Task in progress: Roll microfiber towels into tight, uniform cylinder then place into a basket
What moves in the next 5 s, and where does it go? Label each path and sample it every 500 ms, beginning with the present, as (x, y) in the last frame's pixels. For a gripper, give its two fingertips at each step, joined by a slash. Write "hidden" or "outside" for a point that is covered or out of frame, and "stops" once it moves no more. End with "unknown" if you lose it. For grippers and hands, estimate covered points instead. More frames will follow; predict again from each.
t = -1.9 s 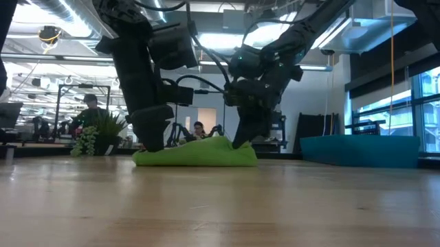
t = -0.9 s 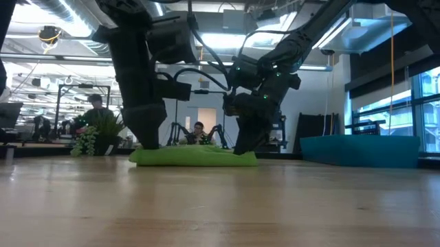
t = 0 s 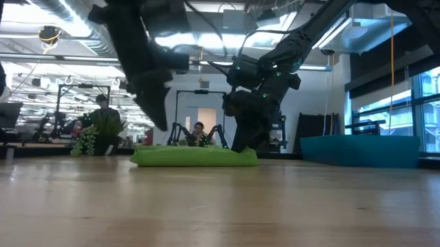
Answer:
green microfiber towel: (195, 156) (197, 156) (197, 156) (197, 156) (196, 157) (196, 157) (201, 157) (201, 150) (199, 143) (206, 145) (210, 147)
robot's left gripper: (160, 130)/(162, 132) (175, 141)/(176, 143) (174, 153)/(176, 155) (175, 136)/(176, 138) (175, 123)/(176, 124) (175, 123)/(177, 124) (175, 123)/(177, 124) (172, 119)/(173, 119) (169, 98)/(169, 97) (169, 97)/(169, 96) (181, 113)/(182, 115)
robot's right gripper: (234, 155)/(238, 161) (233, 147)/(237, 153) (241, 134)/(243, 138) (240, 130)/(235, 130) (234, 152)/(228, 146) (236, 174)/(231, 167) (236, 173)/(236, 172) (236, 145)/(236, 146) (232, 125)/(232, 126) (236, 133)/(236, 134) (238, 141)/(239, 142)

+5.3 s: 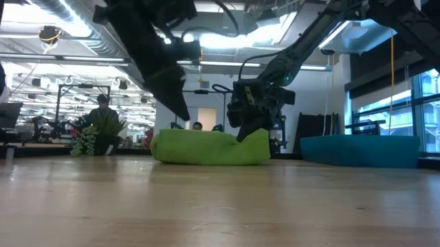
green microfiber towel: (211, 148) (211, 148) (217, 150) (218, 151) (218, 151) (218, 150) (218, 151) (216, 153) (211, 154) stops
robot's left gripper: (185, 116)/(187, 118) (199, 132)/(200, 136) (194, 152)/(195, 155) (191, 162)/(192, 165) (189, 164)/(190, 167) (188, 166)/(189, 168) (188, 166)/(189, 169) (188, 167)/(189, 169) (189, 151)/(191, 152) (182, 153)/(182, 155) (173, 165)/(174, 168)
robot's right gripper: (239, 141)/(240, 143) (239, 141)/(240, 143) (240, 142)/(240, 143) (239, 142)/(240, 146) (238, 135)/(242, 146) (257, 119)/(259, 126) (248, 125)/(243, 127) (243, 147)/(239, 146) (245, 166)/(241, 165) (245, 166)/(241, 165) (241, 151)/(237, 150)

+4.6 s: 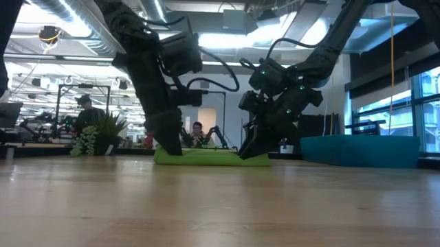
green microfiber towel: (212, 157) (212, 154) (213, 153) (215, 153) (217, 153) (217, 152) (227, 153) (223, 153) (216, 152) (219, 153) (221, 153)
robot's left gripper: (177, 159)/(177, 161) (173, 165)/(173, 168) (174, 165)/(174, 168) (175, 164)/(175, 167) (180, 163)/(182, 165) (178, 165)/(181, 166) (198, 155)/(202, 155) (173, 167)/(175, 167) (171, 169)/(172, 169) (171, 169)/(172, 169) (177, 168)/(179, 168)
robot's right gripper: (245, 166)/(241, 165) (243, 144)/(239, 144) (244, 117)/(237, 118) (245, 119)/(237, 118) (244, 119)/(237, 118) (244, 119)/(237, 118) (244, 119)/(237, 118) (245, 125)/(240, 123) (245, 125)/(238, 122) (236, 138)/(228, 133) (236, 140)/(229, 134)

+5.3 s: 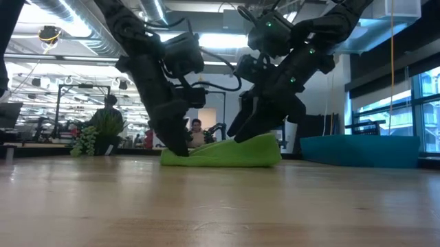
green microfiber towel: (223, 153) (224, 154) (224, 155) (223, 156) (224, 155) (227, 154) (227, 154) (236, 146) (266, 113) (312, 85) (349, 103)
robot's left gripper: (178, 168)/(179, 168) (180, 168)/(180, 169) (181, 168)/(181, 168) (182, 167)/(183, 168) (194, 163)/(195, 163) (197, 161)/(199, 161) (196, 161)/(198, 161) (189, 120)/(190, 117) (175, 62)/(176, 58) (174, 57)/(175, 52) (175, 56)/(175, 52)
robot's right gripper: (237, 140)/(230, 135) (236, 140)/(230, 136) (234, 158)/(229, 153) (236, 172)/(230, 170) (237, 174)/(235, 174) (237, 174)/(236, 174) (237, 174)/(236, 174) (239, 170)/(239, 171) (263, 115)/(263, 116) (310, 84)/(311, 84) (351, 107)/(352, 106)

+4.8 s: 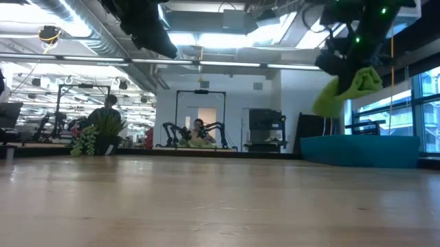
green microfiber towel: (347, 91) (351, 121) (361, 139) (360, 141) (361, 132) (360, 135) stops
robot's right gripper: (340, 94)/(341, 94) (348, 123)/(349, 122) (354, 146)/(356, 146) (347, 147)/(358, 147) (340, 138)/(357, 139) (342, 139)/(360, 140) (338, 146)/(356, 149) stops

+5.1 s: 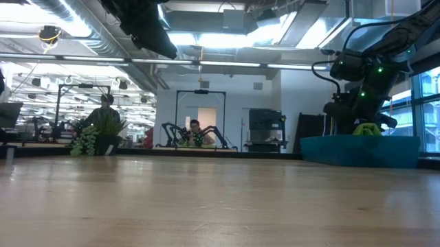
green microfiber towel: (361, 139) (361, 139) (361, 139) (361, 139) (364, 131) (366, 146) stops
robot's left gripper: (175, 57)/(175, 53) (175, 57)/(175, 53) (175, 57)/(175, 53) (175, 57)/(175, 53) (175, 57)/(175, 53) (175, 57)/(175, 53) (175, 57)/(175, 52) (175, 56)/(176, 52) (180, 51)/(181, 47) (155, 29)/(155, 29) (138, 25)/(138, 25)
robot's right gripper: (338, 146)/(354, 148) (337, 146)/(354, 147) (338, 146)/(354, 148) (336, 146)/(360, 149) (334, 133)/(359, 138) (339, 123)/(364, 129) (311, 88)/(323, 102) (303, 64)/(305, 70) (308, 41)/(308, 42) (319, 21)/(319, 21) (331, 31)/(330, 32)

